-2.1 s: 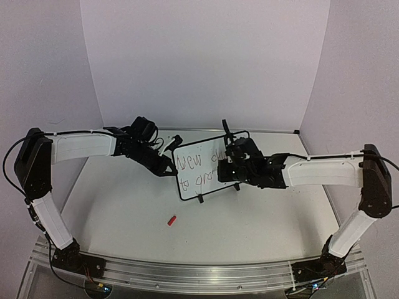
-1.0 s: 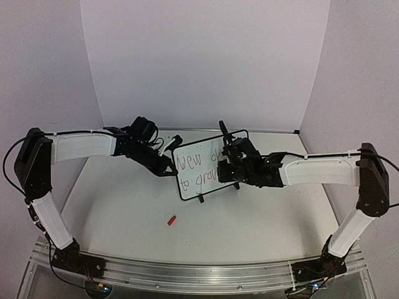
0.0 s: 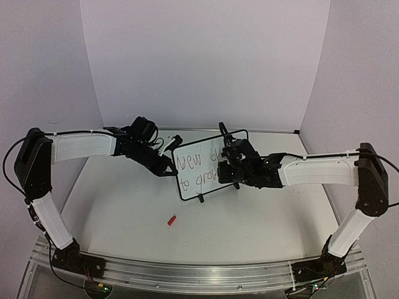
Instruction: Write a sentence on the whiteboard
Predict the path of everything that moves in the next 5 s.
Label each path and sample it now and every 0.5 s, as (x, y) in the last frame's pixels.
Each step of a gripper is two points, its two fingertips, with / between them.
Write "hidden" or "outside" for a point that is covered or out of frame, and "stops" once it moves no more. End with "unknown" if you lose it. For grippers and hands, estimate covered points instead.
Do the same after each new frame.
white marker pen: (225, 169) (224, 173) (226, 171) (227, 166) (233, 169) (231, 174) (230, 177) (229, 177) (242, 169) (254, 168) (260, 169)
left gripper: (177, 173)/(175, 169) (177, 173)/(175, 169) (177, 173)/(175, 169) (177, 174)/(175, 170) (177, 174)/(175, 170) (177, 174)/(175, 170) (177, 174)/(175, 170) (177, 174)/(175, 170) (177, 175)/(175, 171) (174, 178)/(172, 174) (168, 204)/(169, 200)
right gripper: (219, 173)/(219, 169) (219, 176)/(219, 173) (220, 174)/(220, 171) (221, 169)/(221, 166) (227, 172)/(227, 169) (226, 177)/(226, 174) (224, 179)/(224, 175) (224, 179)/(224, 176) (237, 171)/(237, 168) (252, 169)/(252, 166) (258, 170)/(258, 167)

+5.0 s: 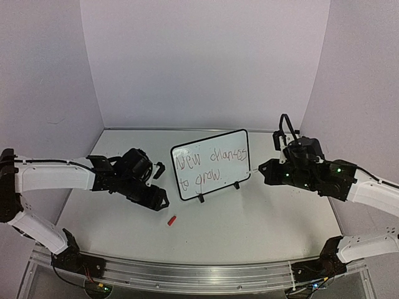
white marker pen: (261, 169) (261, 171) (262, 173) (262, 173) (262, 174) (262, 174) (262, 174) (254, 181) (237, 192) (222, 200) (219, 205)
red marker cap: (172, 221) (172, 221) hidden hidden hidden hidden hidden (178, 225) (184, 224) (192, 223) (193, 224)
left gripper: (168, 206)/(168, 202) (169, 224)/(175, 218) (171, 228)/(178, 221) (170, 230)/(177, 222) (168, 232)/(175, 224) (166, 233)/(173, 225) (166, 234)/(172, 227) (172, 232)/(174, 227) (181, 230)/(181, 226) (189, 229)/(188, 226) (189, 230)/(188, 227)
right gripper: (259, 170)/(259, 167) (259, 172)/(259, 169) (259, 174)/(259, 171) (259, 174)/(259, 171) (260, 174)/(260, 171) (260, 174)/(260, 171) (260, 174)/(260, 171) (252, 182)/(251, 179) (237, 192)/(236, 189) (224, 199)/(223, 196) (221, 204)/(219, 200)

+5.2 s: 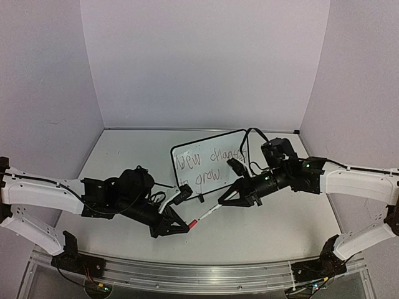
right gripper: (219, 205)/(218, 202) (218, 204)/(216, 201) (217, 204)/(216, 201) (217, 204)/(216, 201) (217, 203)/(216, 200) (218, 202)/(217, 199) (218, 203)/(216, 200) (217, 205)/(216, 202) (215, 207)/(214, 204) (214, 208)/(212, 205) (213, 209)/(211, 206)

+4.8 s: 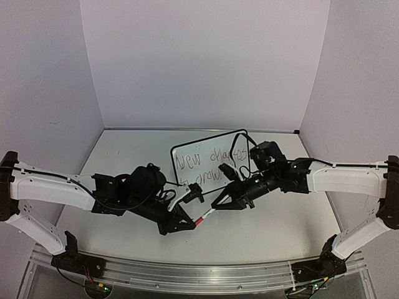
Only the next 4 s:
white marker pen: (214, 208) (212, 208) (212, 209) (221, 208) (263, 201) (272, 195) (271, 191) stops
red marker cap: (198, 221) (197, 221) (197, 221) (207, 217) (254, 206) (260, 197) (260, 191) stops
left gripper: (195, 227)/(194, 224) (194, 227)/(193, 224) (194, 225)/(191, 220) (193, 211)/(184, 196) (159, 176)/(155, 170) (144, 165)/(141, 159) (126, 156)/(123, 151) (103, 150)/(104, 139) (93, 148)/(95, 134)
right gripper: (213, 209)/(211, 206) (211, 209)/(210, 206) (211, 209)/(210, 206) (223, 206)/(222, 203) (266, 200)/(264, 197) (287, 194)/(272, 186) (300, 185)/(284, 180) (313, 184)/(302, 178) (319, 183)/(310, 178)

